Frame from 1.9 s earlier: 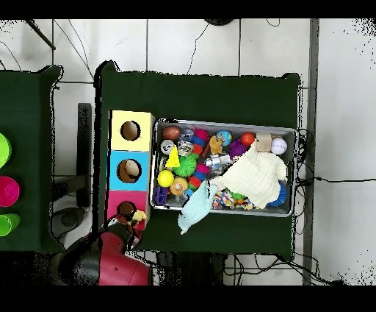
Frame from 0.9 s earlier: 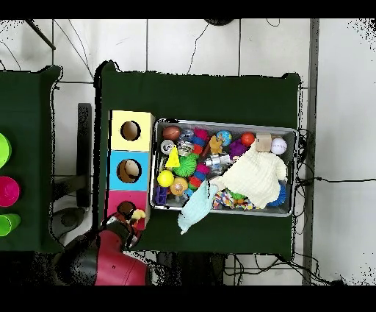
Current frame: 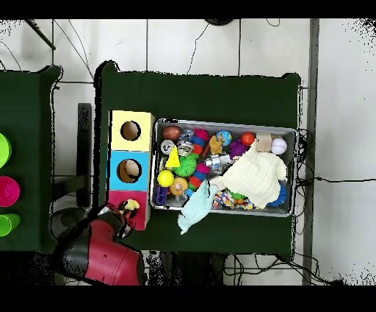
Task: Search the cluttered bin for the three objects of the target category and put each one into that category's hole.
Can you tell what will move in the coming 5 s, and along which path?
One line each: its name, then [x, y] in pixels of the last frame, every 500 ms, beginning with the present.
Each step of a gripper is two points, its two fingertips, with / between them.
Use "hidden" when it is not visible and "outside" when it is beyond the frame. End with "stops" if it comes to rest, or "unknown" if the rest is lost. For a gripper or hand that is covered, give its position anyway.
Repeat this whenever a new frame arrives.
pale yellow plush toy: [130, 206] [125, 200] [131, 194] [136, 191] [136, 195] [136, 201] [136, 209] [132, 215] [130, 216] [136, 214] [138, 214]
gripper: [133, 208]/[133, 208] [127, 200]/[127, 200] [128, 197]/[128, 197] [138, 191]/[138, 191] [139, 193]/[139, 193] [137, 201]/[137, 201] [138, 210]/[138, 210] [133, 215]/[133, 215] [130, 218]/[130, 218] [137, 216]/[137, 216] [140, 215]/[140, 215]

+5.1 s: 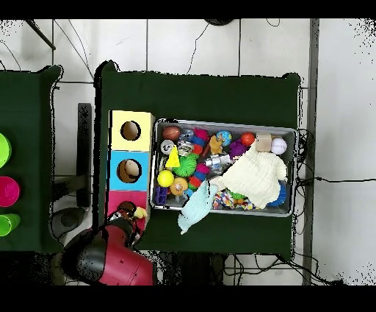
pale yellow plush toy: [139, 214] [136, 213] [135, 215] [134, 216] [134, 216] [133, 213] [130, 209] hidden hidden hidden [126, 212]
gripper: [140, 214]/[140, 214] [138, 215]/[138, 215] [135, 216]/[135, 216] [132, 212]/[141, 221] [132, 212]/[141, 221] [132, 206]/[141, 215] [132, 193]/[141, 202] [123, 191]/[133, 200] [129, 191]/[139, 200] [168, 177]/[178, 186] [191, 164]/[201, 172]

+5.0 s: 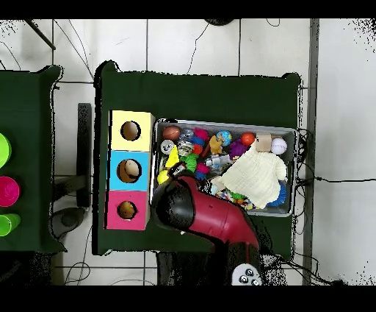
gripper: [189, 167]/[199, 175] [193, 152]/[204, 159] [187, 137]/[199, 140] [178, 126]/[190, 127] [175, 116]/[187, 117] [185, 114]/[198, 115] [209, 128]/[221, 127] [222, 132]/[234, 131] [215, 134]/[227, 133] [209, 136]/[221, 135] [206, 136]/[218, 135]

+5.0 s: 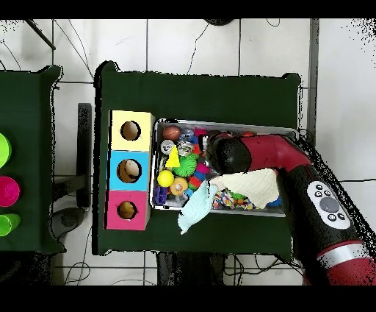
gripper: [206, 136]/[218, 135] [201, 135]/[212, 133] [199, 135]/[210, 132] [199, 133]/[210, 130] [206, 126]/[218, 123] [214, 123]/[225, 120] [219, 124]/[231, 123] [222, 128]/[233, 127] [222, 129]/[233, 128] [225, 132]/[236, 131] [220, 142]/[232, 140]

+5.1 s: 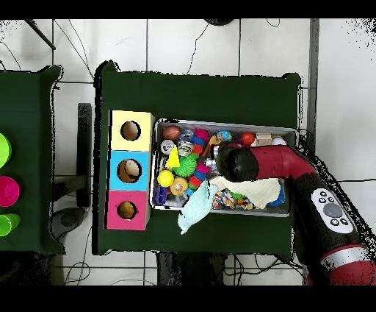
gripper: [219, 145]/[230, 143] [212, 153]/[223, 152] [207, 152]/[217, 151] [206, 151]/[217, 150] [202, 144]/[213, 141] [199, 134]/[210, 131] [207, 132]/[218, 129] [212, 132]/[223, 129] [223, 137]/[234, 135] [227, 144]/[238, 142] [230, 149]/[241, 147]

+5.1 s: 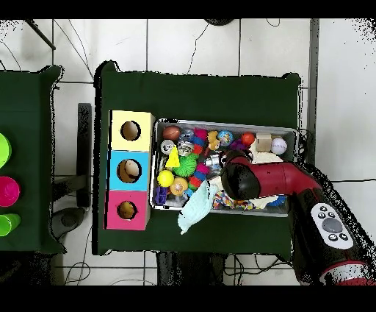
gripper: [229, 150]/[240, 148] [225, 155]/[236, 153] [221, 153]/[232, 152] [217, 152]/[228, 150] [207, 151]/[218, 149] [204, 152]/[215, 150] [205, 150]/[216, 147] [203, 148]/[214, 145] [204, 149]/[215, 146] [209, 147]/[220, 144] [210, 145]/[221, 143]

